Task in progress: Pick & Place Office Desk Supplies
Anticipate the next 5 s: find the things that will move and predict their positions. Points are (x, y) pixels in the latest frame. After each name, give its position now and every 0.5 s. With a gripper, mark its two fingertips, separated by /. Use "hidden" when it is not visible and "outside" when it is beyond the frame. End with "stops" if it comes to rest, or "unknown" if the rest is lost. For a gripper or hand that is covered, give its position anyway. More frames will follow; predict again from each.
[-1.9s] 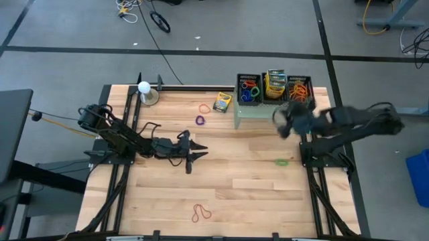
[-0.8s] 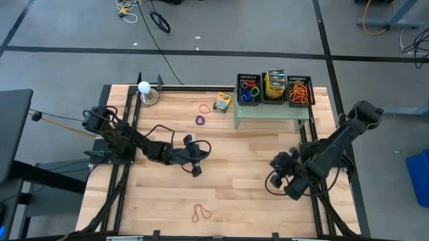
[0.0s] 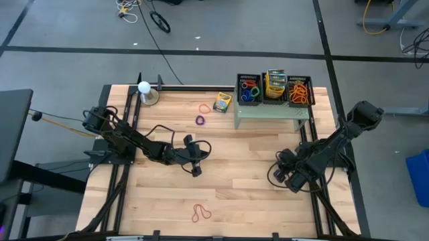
green hair tie: hidden hidden (257, 125) hidden hidden (248, 97) stops
red rubber band: (200, 213) (200, 213) (200, 213) (200, 213) (200, 213) (200, 213) (200, 213) (200, 213) (200, 213) (205, 208) (225, 193)
robot's left gripper: (208, 153)/(209, 154) (207, 144)/(207, 144) (209, 153)/(209, 153) (210, 153)/(210, 154) (210, 155)/(210, 155) (206, 165)/(206, 165) (196, 196)/(196, 198) (198, 205)/(198, 208) (199, 204)/(199, 211) (197, 197)/(197, 197) (219, 183)/(219, 183)
robot's right gripper: (276, 163)/(279, 160) (273, 163)/(274, 162) (255, 131)/(256, 130) (250, 93)/(251, 92) (247, 94)/(253, 89) (249, 113)/(250, 112) (248, 158)/(248, 157) (252, 164)/(252, 163) (252, 164)/(252, 164) (252, 165)/(252, 165) (240, 179)/(241, 174)

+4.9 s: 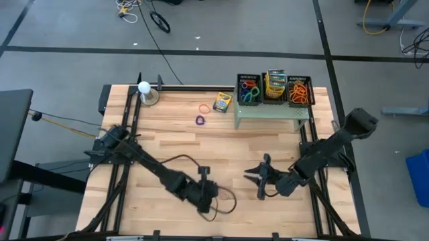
red rubber band: (223, 195) (232, 185) (241, 171) (251, 158) (258, 147) hidden hidden hidden hidden (305, 94) (305, 94)
robot's left gripper: (216, 187)/(216, 187) (225, 181)/(225, 181) (224, 178)/(224, 179) (219, 169)/(219, 175) (219, 168)/(219, 173) (216, 160)/(215, 165) (216, 160)/(215, 165) (214, 157)/(215, 161) (213, 142)/(214, 146) (207, 137)/(207, 137) (207, 112)/(208, 113)
robot's right gripper: (244, 175)/(245, 170) (228, 183)/(229, 176) (223, 184)/(223, 183) (228, 177)/(228, 177) (264, 134)/(264, 134) (297, 96)/(297, 96) (307, 83)/(307, 83) (300, 86)/(307, 84) (303, 88)/(309, 86) (279, 112)/(279, 111) (259, 154)/(259, 154)

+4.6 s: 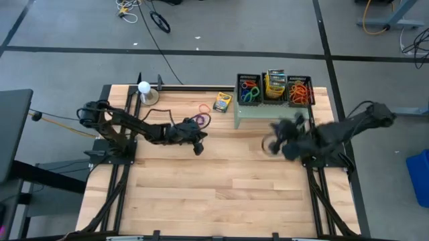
yellow crayon box: (223, 102) (223, 102) (223, 102) (221, 103) (211, 102) (217, 120) (227, 133) (238, 135) (242, 133) (245, 130) (262, 113)
orange rubber band: (204, 108) (204, 108) (204, 108) (204, 108) hidden hidden (195, 112) stops
robot's left gripper: (207, 134)/(207, 134) (207, 108)/(208, 109) (214, 101)/(219, 104) (212, 105)/(213, 106) (201, 103)/(201, 103) (205, 123)/(205, 123) (218, 134)/(218, 135) (231, 139)/(231, 139) (232, 139)/(232, 140) (228, 136)/(231, 142) (222, 144)/(224, 153)
robot's right gripper: (271, 122)/(272, 122) (258, 158)/(258, 158) (257, 161)/(257, 160) (257, 161)/(257, 160) (257, 163)/(257, 162) (259, 169)/(259, 168) (252, 152)/(256, 146) (246, 137)/(252, 128) (240, 142)/(245, 135) (243, 137)/(244, 134) (265, 113)/(266, 109)

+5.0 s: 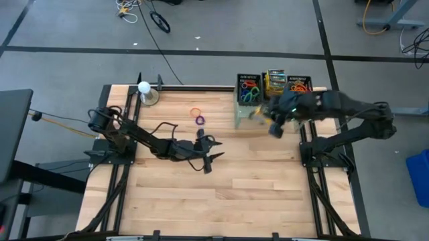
yellow crayon box: (261, 115) (273, 89) (274, 89) (275, 91) stops
purple hair tie: (200, 120) (200, 120) (200, 120) (200, 120) (200, 120) (200, 120) (200, 120) (200, 120) (203, 126) stops
robot's left gripper: (222, 143)/(224, 152) (223, 145)/(225, 154) (223, 145)/(225, 153) (223, 145)/(224, 153) (214, 133)/(216, 138) (200, 125)/(200, 126) (193, 112)/(195, 114) (195, 112)/(200, 117) (202, 124)/(203, 129) (203, 127)/(204, 133) (202, 125)/(203, 130)
robot's right gripper: (263, 115)/(264, 112) (279, 91)/(280, 87) (275, 92)/(276, 89) (277, 91)/(279, 83) (273, 99)/(275, 96) (253, 141)/(253, 141) (250, 171)/(250, 171) stops

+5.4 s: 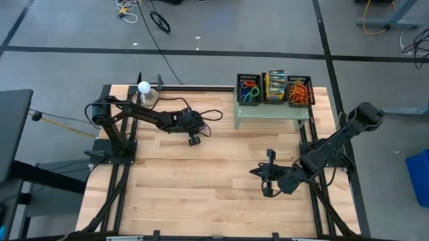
orange rubber band: hidden hidden hidden (219, 165) (221, 165) (223, 165) (249, 145) (278, 110) (296, 89) hidden hidden
robot's left gripper: (199, 125)/(199, 127) (197, 124)/(197, 124) (209, 149)/(209, 149) (219, 167)/(219, 167) (220, 168)/(220, 168) (221, 164)/(220, 168) (217, 150)/(217, 156) (216, 147)/(215, 153) (216, 147)/(215, 152) (215, 144)/(215, 150) (208, 134)/(209, 139)
robot's right gripper: (250, 172)/(250, 172) (250, 172)/(250, 172) (243, 175)/(244, 172) (228, 170)/(230, 164) (221, 166)/(222, 159) (222, 164)/(223, 163) (249, 142)/(249, 142) (287, 96)/(287, 96) (303, 86)/(303, 86) (300, 87)/(304, 85) (299, 88)/(308, 84)

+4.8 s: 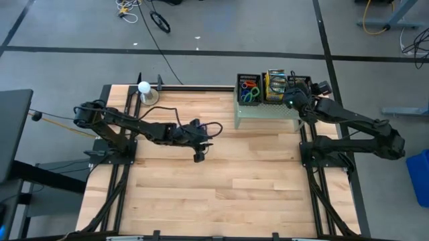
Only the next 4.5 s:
purple hair tie: (202, 129) hidden hidden hidden (202, 129) (202, 129) (202, 129) (205, 127) (217, 115) (235, 93)
robot's left gripper: (212, 138)/(213, 144) (207, 132)/(209, 136) (206, 129)/(208, 133) (205, 132)/(207, 136) (200, 125)/(203, 129) (197, 124)/(200, 128) (200, 123)/(203, 127) (203, 123)/(204, 124) (213, 115)/(213, 116) (232, 87)/(232, 88)
robot's right gripper: (301, 86)/(311, 82) (295, 89)/(306, 87) (305, 86)/(315, 86) (303, 91)/(315, 90) (302, 98)/(306, 96) (280, 125)/(280, 125) (265, 151)/(266, 150) (264, 151)/(264, 150) (260, 154)/(260, 154) (259, 154)/(260, 153)

